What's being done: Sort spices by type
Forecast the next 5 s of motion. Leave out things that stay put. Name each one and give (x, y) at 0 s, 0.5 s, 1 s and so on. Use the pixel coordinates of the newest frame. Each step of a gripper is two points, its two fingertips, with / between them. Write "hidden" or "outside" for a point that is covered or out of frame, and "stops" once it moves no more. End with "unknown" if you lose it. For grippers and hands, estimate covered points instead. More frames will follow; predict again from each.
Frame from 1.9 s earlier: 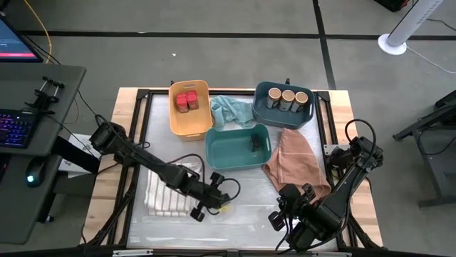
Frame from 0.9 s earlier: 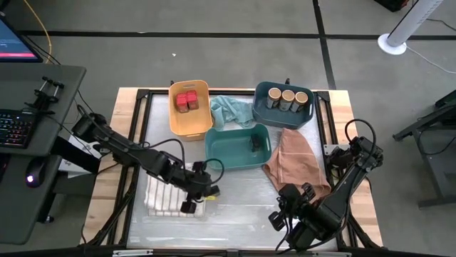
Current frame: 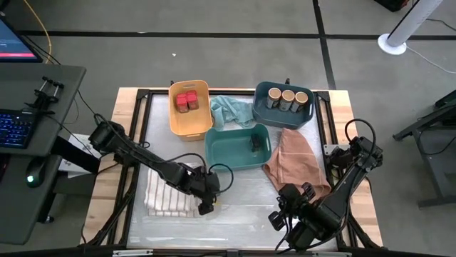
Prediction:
robot's left gripper: (210, 186)/(214, 202) (213, 186)/(214, 196) (229, 177)/(229, 182) (222, 133)/(225, 137) (216, 142)/(221, 144) (215, 139)/(222, 143) (221, 134)/(228, 139) (212, 139)/(212, 139) (214, 141)/(214, 141) (223, 145)/(223, 145) (220, 142)/(220, 142)
robot's right gripper: (278, 198)/(278, 198) (278, 199)/(278, 198) (276, 197)/(276, 197) (267, 190)/(267, 190) (265, 188)/(265, 188) (266, 187)/(266, 187) (266, 187)/(266, 187) (266, 186)/(266, 186) stops

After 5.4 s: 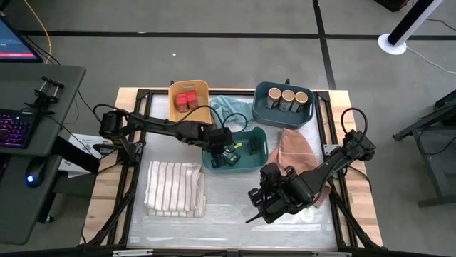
black-capped spice jar: (231, 157) (228, 159) (226, 162) (226, 163) (225, 163) (228, 150) (227, 136) (222, 127) (224, 122) (227, 118) (227, 115)
robot's left gripper: (223, 149)/(223, 149) (223, 139)/(219, 151) (226, 148)/(218, 159) (226, 151)/(217, 161) (225, 154)/(216, 164) (227, 145)/(221, 153) (222, 120)/(221, 131) (215, 120)/(214, 131) (217, 115)/(216, 127) (217, 110)/(216, 122) (220, 105)/(220, 117)
robot's right gripper: (262, 180)/(262, 180) (265, 181)/(265, 181) (268, 164)/(268, 164) (265, 154)/(265, 154) (262, 152)/(262, 152) (262, 149)/(262, 149) (257, 133)/(257, 133) (235, 116)/(245, 114) (224, 121)/(236, 121) (223, 117)/(235, 117) (218, 111)/(229, 111)

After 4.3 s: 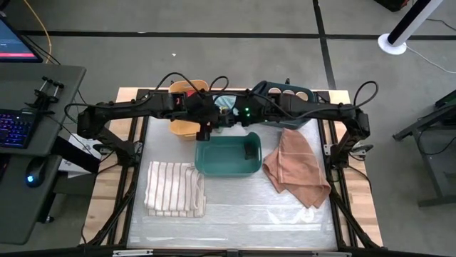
black-capped spice jar: (227, 120) (227, 116) (227, 112) (234, 116) (243, 122) hidden hidden hidden hidden hidden hidden
robot's left gripper: (218, 113)/(217, 125) (219, 106)/(219, 118) (219, 105)/(219, 118) (217, 100)/(218, 116) (203, 111)/(206, 126) (191, 111)/(196, 124) stops
robot's right gripper: (222, 119)/(233, 118) (220, 112)/(231, 112) (219, 111)/(227, 111) (227, 110)/(231, 109) (241, 128)/(246, 127) (231, 153)/(236, 152) (233, 150)/(238, 149) (239, 147)/(244, 146) (239, 149)/(245, 147) (237, 147)/(244, 146) (240, 149)/(247, 148)

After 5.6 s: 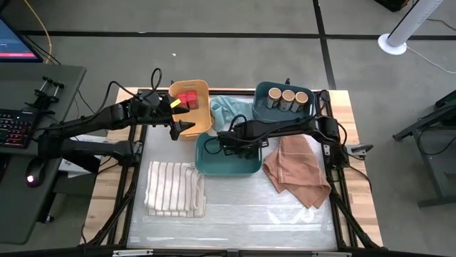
robot's left gripper: (189, 111)/(195, 123) (189, 111)/(195, 123) (188, 108)/(192, 121) (177, 95)/(180, 101) (182, 107)/(182, 107) (181, 129)/(181, 129) (178, 132)/(178, 132) (182, 137)/(182, 137) stops
robot's right gripper: (240, 149)/(247, 147) (239, 142)/(246, 140) (238, 121)/(246, 117) (247, 123)/(253, 117) (286, 123)/(287, 122) (278, 142)/(278, 142) (278, 141)/(278, 141) (286, 150)/(286, 150) (289, 139)/(289, 139) (285, 147)/(285, 147) (285, 148)/(285, 148)

